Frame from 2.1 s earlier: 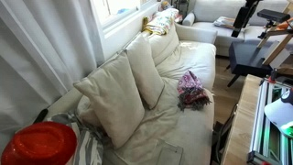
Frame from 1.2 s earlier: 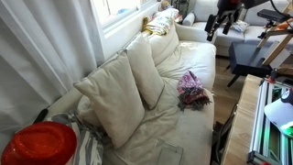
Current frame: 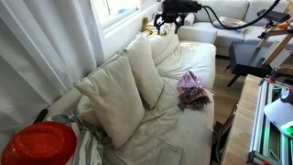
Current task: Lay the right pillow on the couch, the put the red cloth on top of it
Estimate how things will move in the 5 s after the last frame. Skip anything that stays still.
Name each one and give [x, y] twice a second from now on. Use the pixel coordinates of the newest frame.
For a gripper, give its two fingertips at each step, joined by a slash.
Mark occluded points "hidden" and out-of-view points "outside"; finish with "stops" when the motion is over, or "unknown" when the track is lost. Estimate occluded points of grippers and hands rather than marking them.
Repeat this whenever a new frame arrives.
cream pillow: [145, 71] [145, 71] [145, 71] [145, 71] [145, 71] [145, 71] [145, 71] [147, 70] [148, 66] [153, 61] [159, 62]
gripper: [175, 33]/[159, 34] [170, 35]/[154, 35] [150, 44]/[136, 39] [144, 48]/[131, 43] [140, 51]/[129, 47] [135, 53]/[127, 50] [133, 53]/[130, 52] [138, 49]/[136, 49] [148, 40]/[146, 39] [156, 36]/[155, 36] [161, 36]/[160, 35]

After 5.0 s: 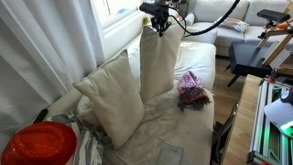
cream pillow: [159, 62] [161, 63] [162, 67] [163, 70] [161, 72] [158, 75] stops
gripper: [161, 36]/[160, 35] [163, 37]/[161, 36] [162, 39]/[161, 38] [161, 45]/[161, 44] [158, 46]/[157, 44] [161, 45]/[158, 39] [164, 46]/[159, 40] [160, 54]/[152, 50] [159, 63]/[149, 61] [160, 68]/[150, 67] [159, 86]/[148, 87]

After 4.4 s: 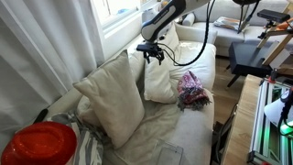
cream pillow: [158, 77] [159, 77] [159, 78] [161, 78] [163, 77] [165, 77] [170, 76] [172, 79] [168, 82] [164, 84] [161, 85]
gripper: [160, 64]/[150, 63] [160, 84]/[149, 85] [153, 84]/[143, 84] [152, 84]/[147, 83] [155, 75]/[154, 75] [160, 72]/[159, 71] [170, 65]/[168, 65] [172, 68]/[171, 68] [165, 75]/[161, 74] [166, 69]/[158, 65] [167, 68]/[158, 64]

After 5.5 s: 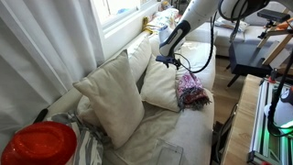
red patterned fringed cloth: [192, 92] [192, 92] [192, 92] [192, 92] [192, 92] [192, 93] [191, 92] [190, 90] [190, 87] [186, 85] [176, 83]
gripper: [178, 69]/[169, 68] [194, 75]/[184, 77] [196, 78]/[187, 81] [196, 79]/[186, 82] [196, 81]/[187, 82] [190, 83]/[185, 82] [185, 81]/[184, 81] [185, 72]/[183, 72] [184, 67]/[183, 66] [177, 61]/[176, 60] [164, 51]/[162, 50]

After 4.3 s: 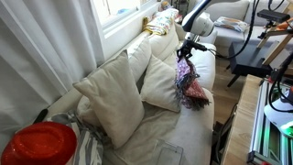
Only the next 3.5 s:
red patterned fringed cloth: [189, 85] [179, 84] [169, 82] [163, 82] [161, 86] stops
gripper: [180, 63]/[179, 63] [168, 54]/[167, 54] [158, 49]/[157, 48] [159, 57]/[158, 56] [161, 70]/[160, 69] [161, 77]/[159, 76] [165, 74]/[160, 73] [175, 65]/[165, 64]

